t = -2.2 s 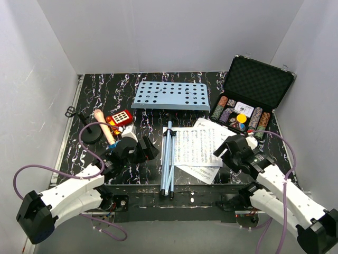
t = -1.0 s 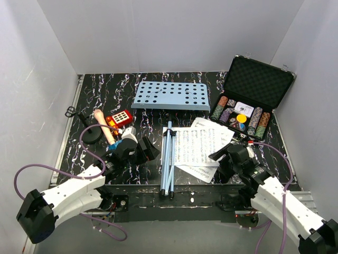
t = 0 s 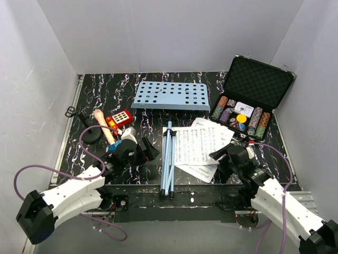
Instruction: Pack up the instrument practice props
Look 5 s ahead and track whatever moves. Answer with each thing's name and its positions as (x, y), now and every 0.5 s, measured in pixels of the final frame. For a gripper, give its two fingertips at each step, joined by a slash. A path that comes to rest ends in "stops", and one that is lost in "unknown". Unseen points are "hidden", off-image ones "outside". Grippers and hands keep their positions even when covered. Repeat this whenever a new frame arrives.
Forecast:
robot's right gripper: (211, 155)/(218, 165) (212, 153)/(218, 161) (217, 149)/(218, 150) (222, 147)/(222, 147) (214, 158)/(220, 163) (212, 151)/(219, 159) (214, 151)/(220, 158) (215, 146)/(219, 152) (213, 145)/(218, 152) (214, 150)/(219, 158) (213, 147)/(218, 154)

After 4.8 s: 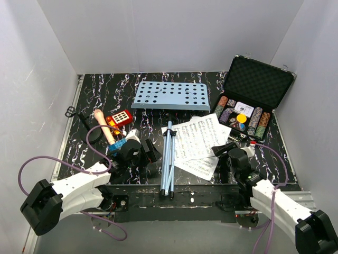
white sheet music page: (193, 140) (192, 139) (193, 137) (195, 136) (200, 139) (200, 142) (200, 142) (200, 142) (200, 142) (196, 148) (190, 155)
white sheet music page: (201, 147) (201, 147) (201, 147) (201, 147) (200, 148) (200, 148) (200, 148) (198, 149) (198, 149) (196, 151) (194, 151)
robot's left gripper: (147, 159)/(161, 155) (146, 159)/(161, 155) (146, 160)/(161, 155) (146, 161)/(160, 156) (146, 161)/(160, 156) (162, 157)/(178, 159) (172, 156)/(190, 157) (177, 157)/(187, 158) (174, 156)/(182, 157) (169, 151)/(171, 151) (167, 149)/(169, 149)
robot's right gripper: (214, 148)/(219, 155) (213, 145)/(218, 150) (213, 146)/(216, 149) (215, 139)/(215, 139) (219, 146)/(219, 146) (214, 150)/(214, 150) (213, 150)/(213, 150) (212, 149)/(212, 149) (211, 149)/(211, 149) (210, 149)/(210, 149) (207, 150)/(207, 150)

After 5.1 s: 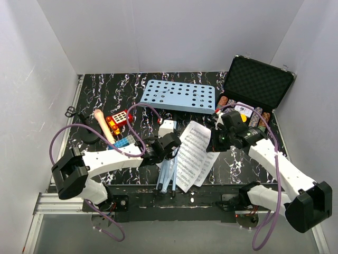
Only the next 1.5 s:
robot's right gripper: (207, 150)/(207, 150) (207, 150)/(207, 150) (214, 148)/(214, 148) (213, 147)/(220, 149)

